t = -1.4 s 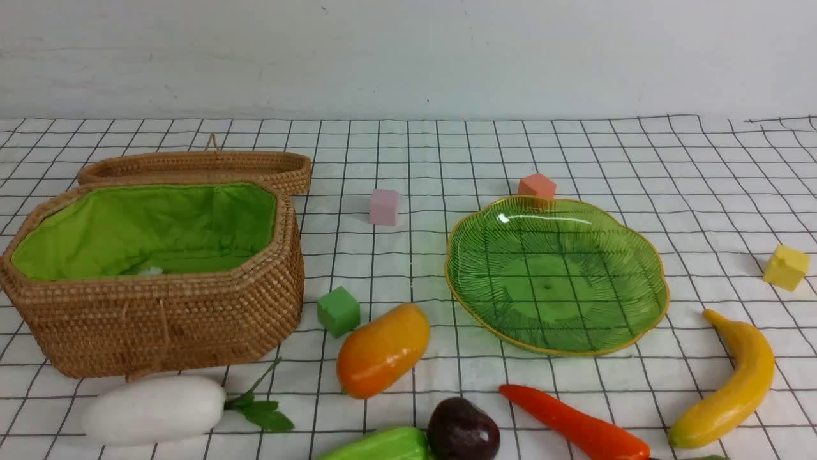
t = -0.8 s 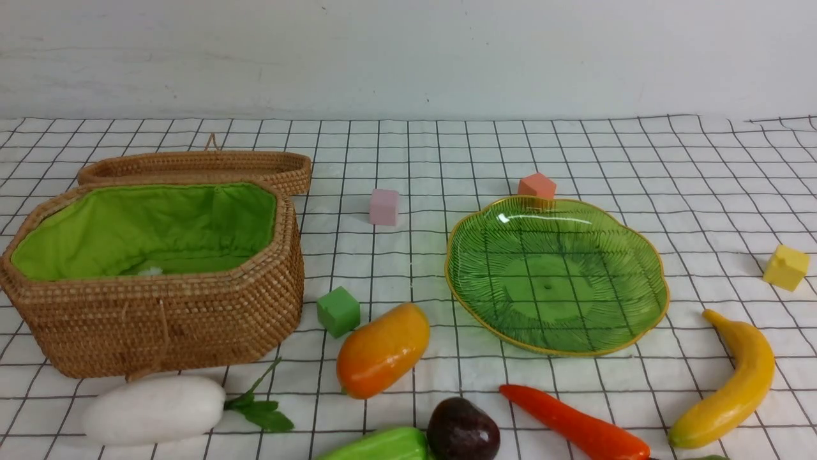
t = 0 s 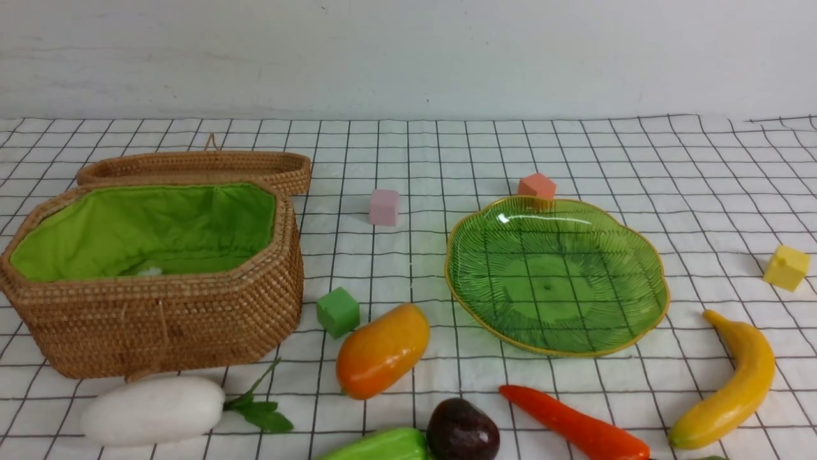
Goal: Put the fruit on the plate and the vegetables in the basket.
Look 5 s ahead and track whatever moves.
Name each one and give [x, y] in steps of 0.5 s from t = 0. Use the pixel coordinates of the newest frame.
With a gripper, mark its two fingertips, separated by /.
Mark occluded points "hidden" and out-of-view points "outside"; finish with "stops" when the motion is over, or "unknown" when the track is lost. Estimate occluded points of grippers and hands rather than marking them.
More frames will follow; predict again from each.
white radish with leaves: [161, 409] [161, 409] [161, 409] [161, 409] [161, 409] [155, 419] [147, 431] [135, 420] [139, 256] [152, 217] [172, 261]
robot's left gripper: outside outside outside/[4, 300] [76, 376]/[108, 400] [125, 382]/[161, 439] [164, 365]/[188, 421] [166, 400]/outside [156, 398]/[175, 452] [136, 172]/[163, 230] [177, 187]/[202, 234] [140, 200]/[180, 261]

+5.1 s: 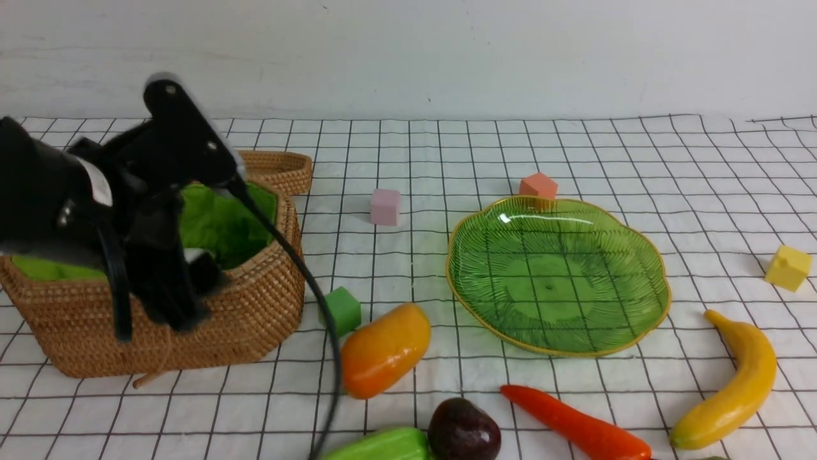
green gourd: [374, 451] [379, 398] [384, 345] [389, 293] [452, 261] [503, 235] [503, 235] [453, 230] [203, 205] [112, 212] [126, 239]
robot's left gripper: [180, 226]/[218, 286] [328, 414]/outside outside [346, 311]/[379, 341] [486, 221]/[524, 229] [485, 255]/[522, 262] [485, 255]/[522, 262] [471, 235]/[508, 246] [81, 103]/[138, 104] [97, 234]/[163, 237] [235, 232]/[301, 244]

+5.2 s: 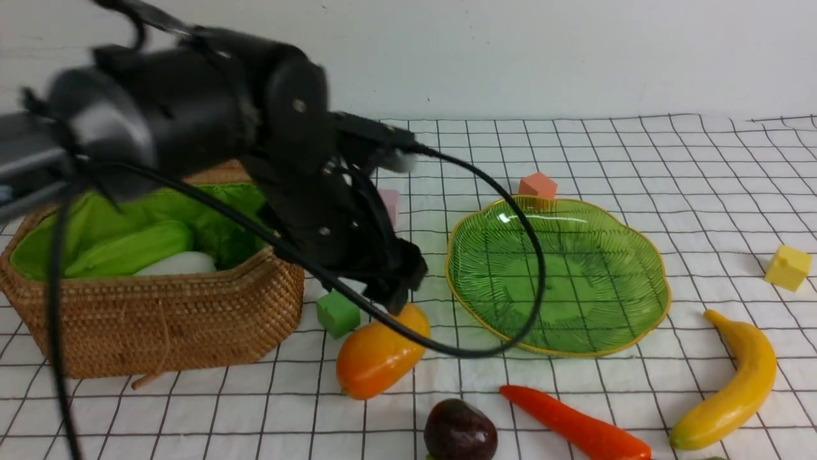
orange mango: [383, 350] [383, 358] [433, 307] [511, 234] [544, 251] [591, 256] [601, 257] stops
robot's left gripper: [330, 273]/[389, 299] [371, 324]/[419, 354] [396, 289]/[440, 318] [507, 209]/[557, 219] [483, 215]/[544, 231] [249, 20]/[280, 27] outside outside outside outside outside

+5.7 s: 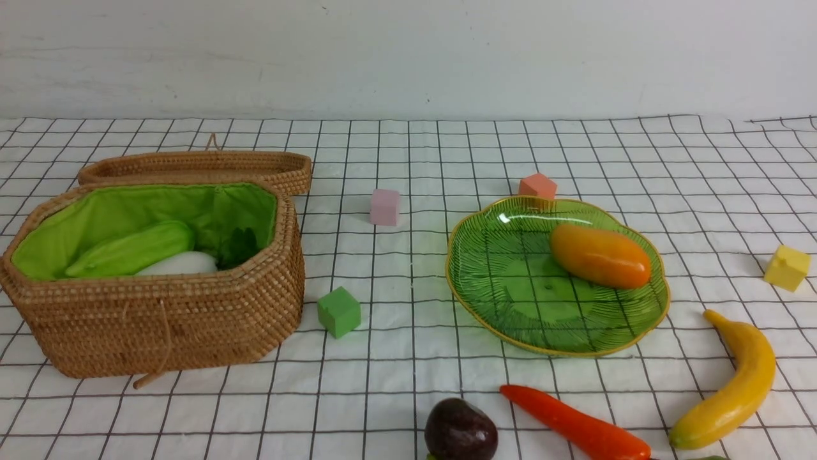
dark purple mangosteen: [462, 432] [462, 432] [462, 432] [466, 390] [472, 320] [478, 250] [485, 234] [493, 252] [498, 259] [503, 266] hidden
red-orange carrot: [585, 428] [585, 428] [585, 428] [585, 428] [585, 428] [585, 428] [585, 428] [584, 429] [581, 433] [578, 437] [473, 343]
robot's right gripper: outside outside outside [539, 399]/[576, 369] [431, 443]/[474, 391] [410, 369]/[448, 334] [487, 215]/[529, 219] [493, 226]/[546, 229] [556, 272]/[594, 241] [557, 452]/[591, 413] [490, 413]/[510, 393]

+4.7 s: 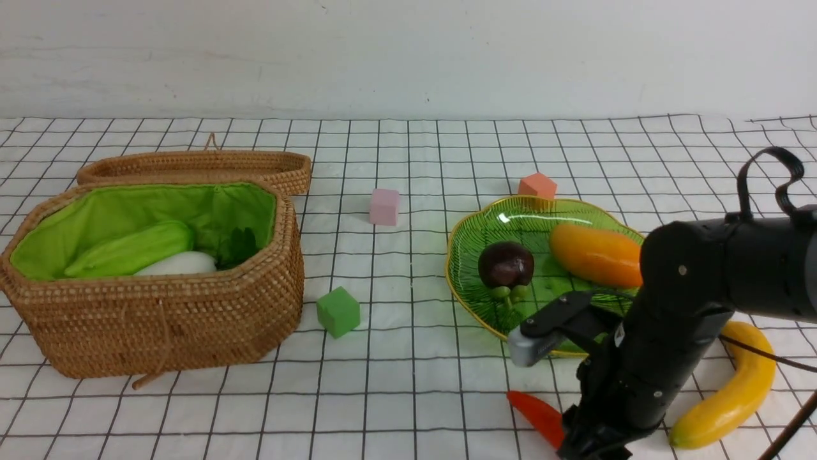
orange mango: [600, 257] [600, 257] [600, 257] hidden hidden hidden [600, 257] [560, 238] [523, 220] [513, 219] [509, 222]
dark purple mangosteen: [506, 268] hidden [506, 268] [506, 268] [506, 268] [506, 268] [506, 268] [460, 251] [451, 247] [464, 253] [462, 254]
red-orange carrot: [577, 438] [382, 267] [161, 119] [167, 251] [166, 261] [164, 271] stops
yellow banana: [739, 383] [739, 383] [739, 383] hidden hidden hidden [732, 387] [655, 305] [558, 241] [530, 254] [539, 277]
green glass plate: [557, 276] [557, 276] [557, 276] [557, 276] [557, 276] [557, 276] [557, 276] [526, 264] [505, 258] stops
robot's right gripper: outside/[590, 447] [368, 252]/[388, 230] [146, 140]/[174, 114] [146, 194]/[190, 142] [542, 68]/[605, 46] [744, 328]/outside [714, 371]/[769, 391] [649, 306]/[676, 329] [562, 224]/[579, 251] [509, 229]/[532, 258] [530, 174]/[584, 191]

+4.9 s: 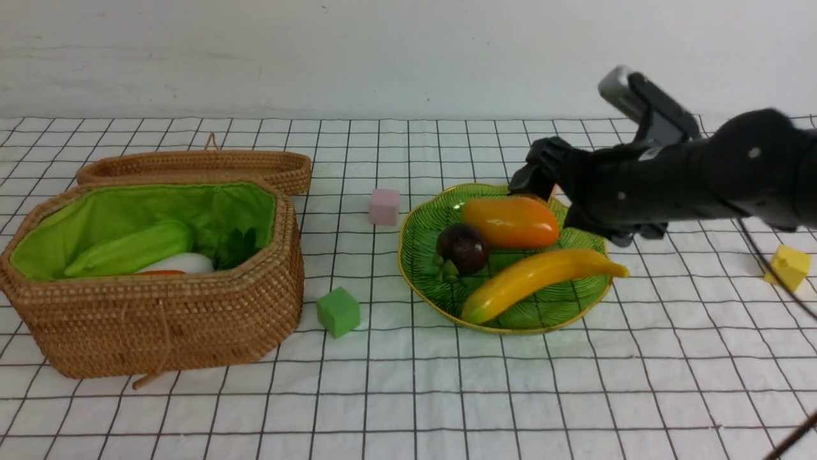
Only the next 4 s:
robot's right gripper: [512, 182]/[563, 214] [767, 219]/[769, 219] outside outside outside outside stops

